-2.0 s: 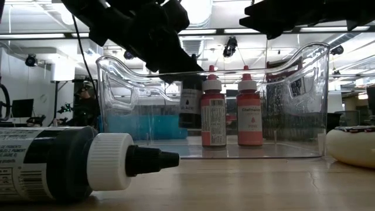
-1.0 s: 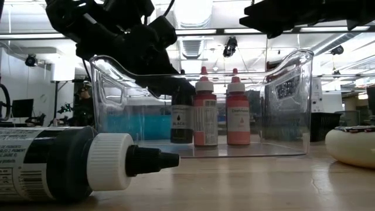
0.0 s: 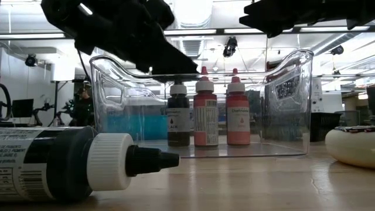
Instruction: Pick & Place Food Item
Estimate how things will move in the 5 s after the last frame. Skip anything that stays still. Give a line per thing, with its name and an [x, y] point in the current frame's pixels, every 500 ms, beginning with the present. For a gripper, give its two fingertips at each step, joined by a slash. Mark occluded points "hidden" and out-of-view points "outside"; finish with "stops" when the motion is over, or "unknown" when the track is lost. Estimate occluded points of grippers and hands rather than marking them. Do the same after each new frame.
robot's left gripper: [200, 75]/[195, 68] [187, 50]/[184, 43] [161, 37]/[157, 30] [143, 37]/[137, 28] [143, 39]/[137, 31] [106, 66]/[94, 56] [40, 82]/[17, 66] outside outside outside outside
robot's right gripper: [243, 11]/[239, 21] [243, 12]/[239, 21] [244, 12]/[239, 21] [244, 13]/[240, 22] [244, 15]/[240, 23] [245, 20]/[240, 28] stops

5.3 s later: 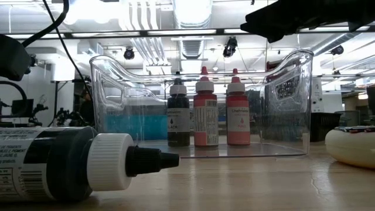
black food coloring bottle: hidden hidden hidden hidden hidden [15, 78] [66, 30] [142, 15] [158, 38] [170, 30] [178, 27]
robot's left gripper: outside outside outside outside outside outside [63, 37]/[57, 35] [129, 32]/[126, 30] [145, 51]/[143, 51] [157, 45]/[156, 45] [164, 44]/[163, 43]
robot's right gripper: [245, 19]/[240, 27] [245, 19]/[240, 27] [245, 18]/[240, 27] [245, 18]/[240, 26] [245, 18]/[240, 26] [247, 13]/[241, 23] [241, 3]/[229, 17] [210, 10]/[202, 22] [202, 7]/[195, 19] [201, 13]/[195, 24] [200, 11]/[195, 22]

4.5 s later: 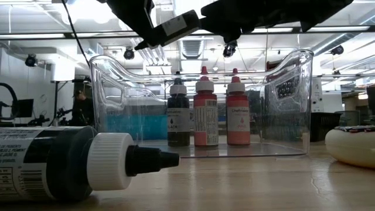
black food coloring bottle: [170, 30] [178, 27] [180, 25] [179, 25] [183, 17] [187, 9] [190, 2] hidden hidden hidden hidden
robot's left gripper: [157, 45]/[156, 45] [164, 44]/[163, 43] [166, 43]/[165, 42] [164, 44]/[162, 44] [164, 47]/[162, 47] [155, 22]/[155, 24] outside outside outside outside outside
robot's right gripper: [201, 13]/[195, 24] [200, 11]/[195, 22] [192, 19]/[188, 29] [184, 18]/[181, 26] [184, 22]/[182, 27] [186, 25]/[185, 30] outside outside outside outside outside

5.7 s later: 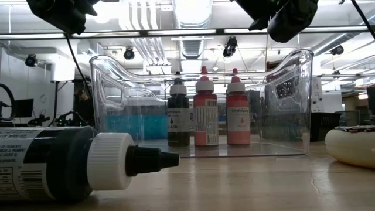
black food coloring bottle: hidden hidden [171, 1] [167, 24] [162, 52] [160, 66] stops
robot's left gripper: outside outside outside [165, 20]/[163, 16] [167, 53]/[165, 49] [169, 61]/[166, 57] stops
robot's right gripper: outside outside outside/[207, 11] outside/[230, 10] [226, 8]/[217, 27] outside/[186, 13] [182, 9]/[175, 28] [172, 20]/[168, 37] [171, 32]/[168, 44] [169, 37]/[166, 47] [169, 39]/[167, 45]

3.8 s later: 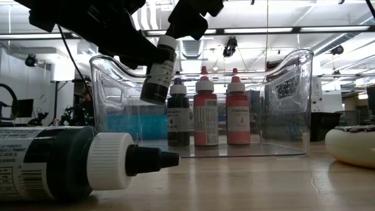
black food coloring bottle: [161, 67] [161, 67] [162, 67] [163, 66] [164, 68] [173, 83] [197, 94] [233, 98] [256, 101] [260, 103] [264, 105]
robot's left gripper: [167, 63]/[164, 60] [167, 63]/[164, 60] [168, 62]/[165, 59] [170, 58]/[167, 54] [170, 55]/[165, 49] [163, 36]/[155, 29] outside outside stops
robot's right gripper: [172, 21]/[168, 36] [169, 39]/[166, 51] [169, 39]/[167, 45] [171, 40]/[169, 45] [173, 39]/[170, 45] [183, 47]/[180, 53] [208, 59]/[203, 65] [243, 69]/[236, 74] [269, 73]/[262, 78] [274, 87]/[266, 92] [269, 76]/[258, 84]

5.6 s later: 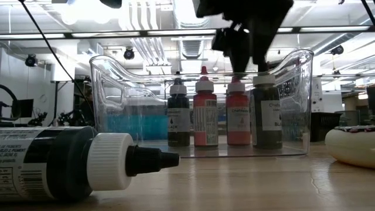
toy donut with sprinkles: [359, 147] [359, 147] [359, 147] [359, 147] [359, 147] [359, 147] [359, 147] [359, 147] [359, 147] [365, 148] [369, 149]
robot's left gripper: outside [125, 12]/[110, 1] [90, 34]/[67, 21] [88, 34]/[64, 21] [88, 34]/[64, 21] [92, 27]/[68, 15] [92, 27]/[69, 15] [93, 27]/[69, 15] [93, 25]/[70, 13] stops
robot's right gripper: [257, 63]/[241, 76] [228, 25]/[216, 38] [239, 15]/[228, 24] outside/[304, 16] outside outside outside outside outside outside outside

